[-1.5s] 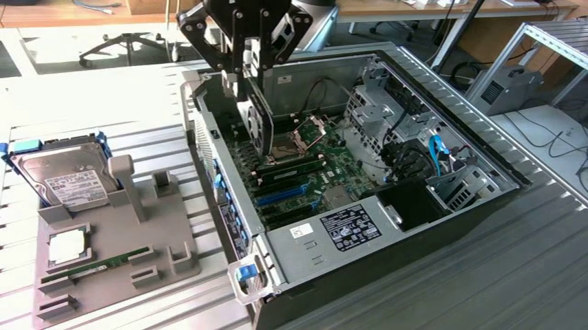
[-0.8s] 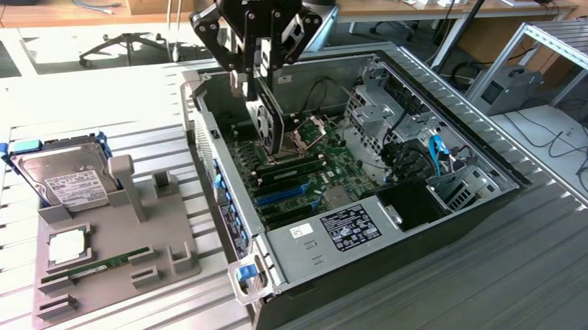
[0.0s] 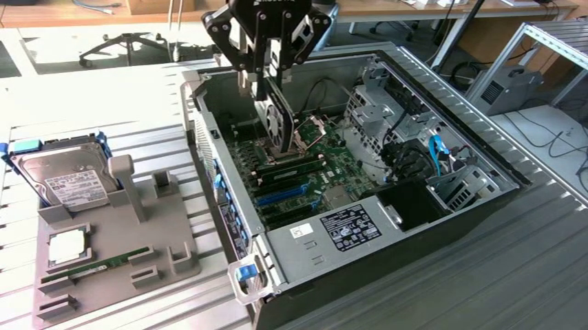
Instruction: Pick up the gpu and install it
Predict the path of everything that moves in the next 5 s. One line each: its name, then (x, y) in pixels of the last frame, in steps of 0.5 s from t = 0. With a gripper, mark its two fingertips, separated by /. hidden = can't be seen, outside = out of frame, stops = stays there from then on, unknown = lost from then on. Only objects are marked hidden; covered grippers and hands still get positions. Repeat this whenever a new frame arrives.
graphics card with black fan: (271, 110) (278, 110) (285, 109) (292, 109) (298, 109) (305, 108) (310, 108) (315, 107) (320, 107) (325, 108) (330, 109)
gripper: (274, 95)/(261, 97) (280, 94)/(267, 97) (286, 94)/(273, 96) (292, 94)/(280, 96) (298, 94)/(286, 96) (305, 93)/(293, 95) (310, 93)/(298, 95) (314, 93)/(302, 95) (319, 93)/(307, 95) (325, 94)/(314, 96) (331, 95)/(320, 97)

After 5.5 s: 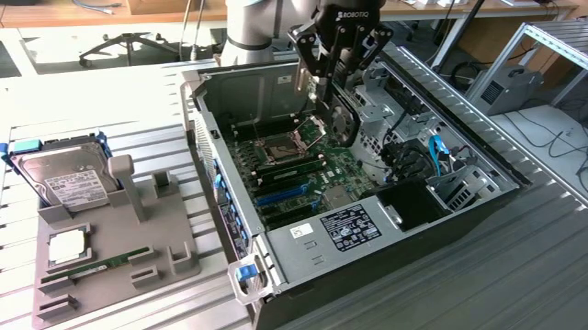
gripper: (336, 96)/(325, 98) (341, 97)/(331, 99) (345, 99)/(335, 101) (344, 104)/(334, 106) (343, 108)/(334, 110) (341, 108)/(332, 110) (339, 106)/(330, 108) (338, 107)/(329, 108) (337, 106)/(328, 107) (337, 106)/(328, 108) (340, 109)/(332, 111)

